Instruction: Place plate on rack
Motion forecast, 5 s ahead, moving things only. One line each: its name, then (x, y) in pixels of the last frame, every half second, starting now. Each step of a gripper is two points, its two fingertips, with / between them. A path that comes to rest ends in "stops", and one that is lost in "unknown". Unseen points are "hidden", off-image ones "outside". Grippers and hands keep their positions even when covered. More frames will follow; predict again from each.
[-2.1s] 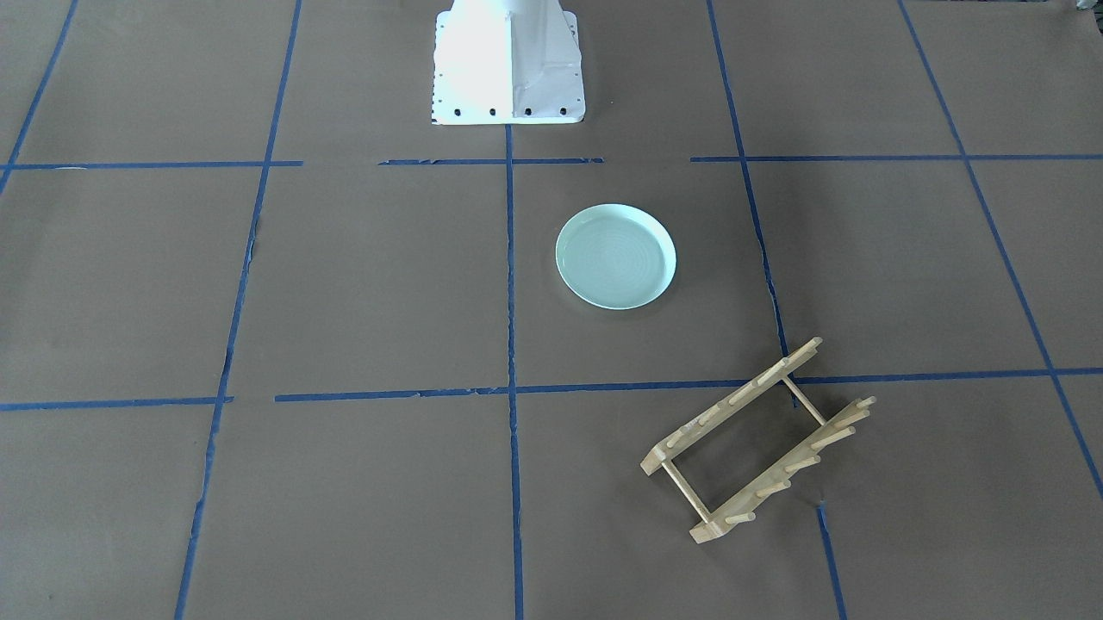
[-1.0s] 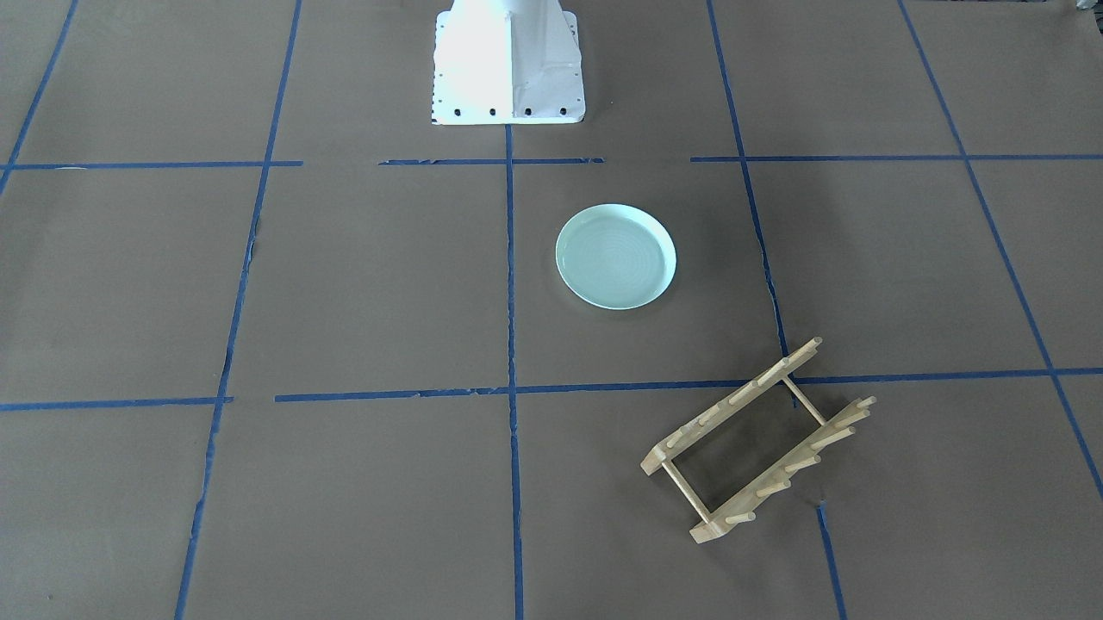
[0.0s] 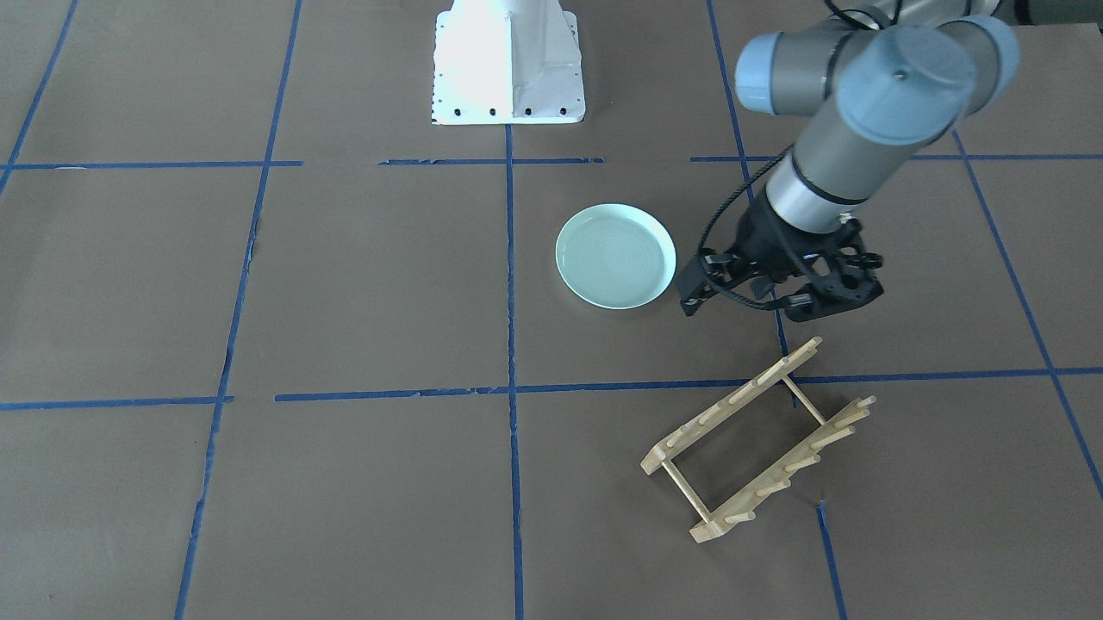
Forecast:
light blue plate: (615, 257) (615, 257) (615, 257) (615, 257) (615, 257) (618, 254) (637, 260) (659, 270) (681, 279) (743, 355) (770, 403)
robot's left gripper: (754, 295)/(690, 309) (624, 291)/(566, 318) (590, 269)/(542, 292) (571, 264)/(543, 277) (563, 271)/(555, 274) (567, 274)/(561, 277) (564, 274)/(563, 275) (567, 259)/(565, 260) (625, 255)/(623, 255) (718, 320)/(717, 320) (809, 419)/(808, 418)

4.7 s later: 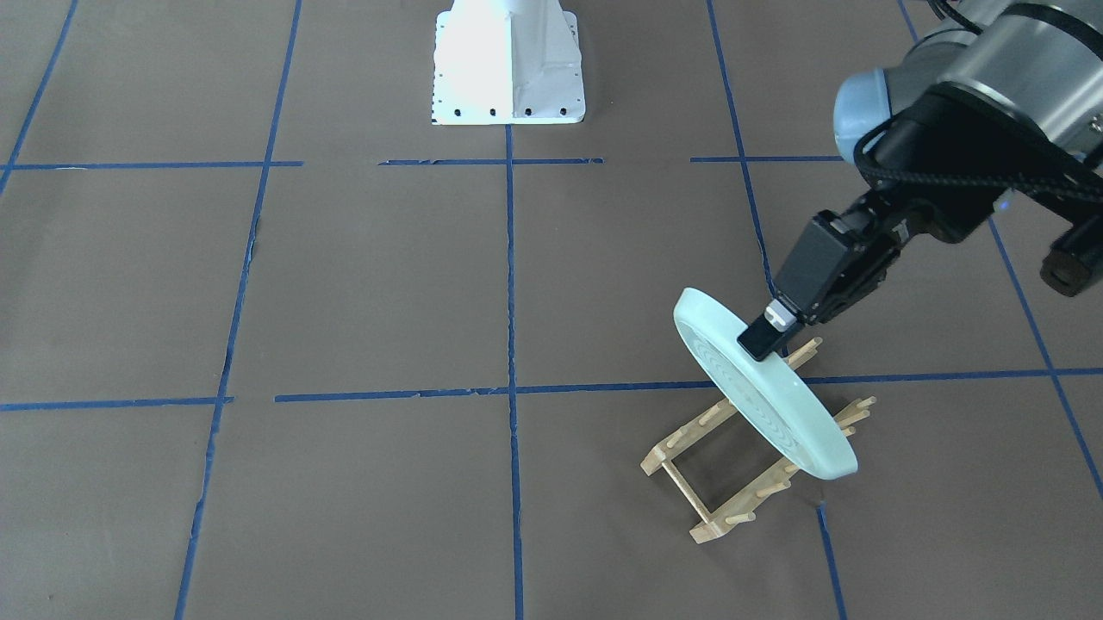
light blue plate: (765, 384) (772, 411) (779, 439) (786, 466) (763, 463) (750, 452) (739, 448) (733, 462) stops
robot's left gripper: (749, 354)/(748, 354) (830, 423)/(830, 422) (836, 434)/(835, 433) (786, 437)/(786, 436) (760, 438)/(760, 438) (748, 426)/(747, 426) (740, 422)/(737, 420) (761, 427)/(749, 421) (814, 394)/(777, 395) (957, 350)/(887, 354) outside/(1076, 291)

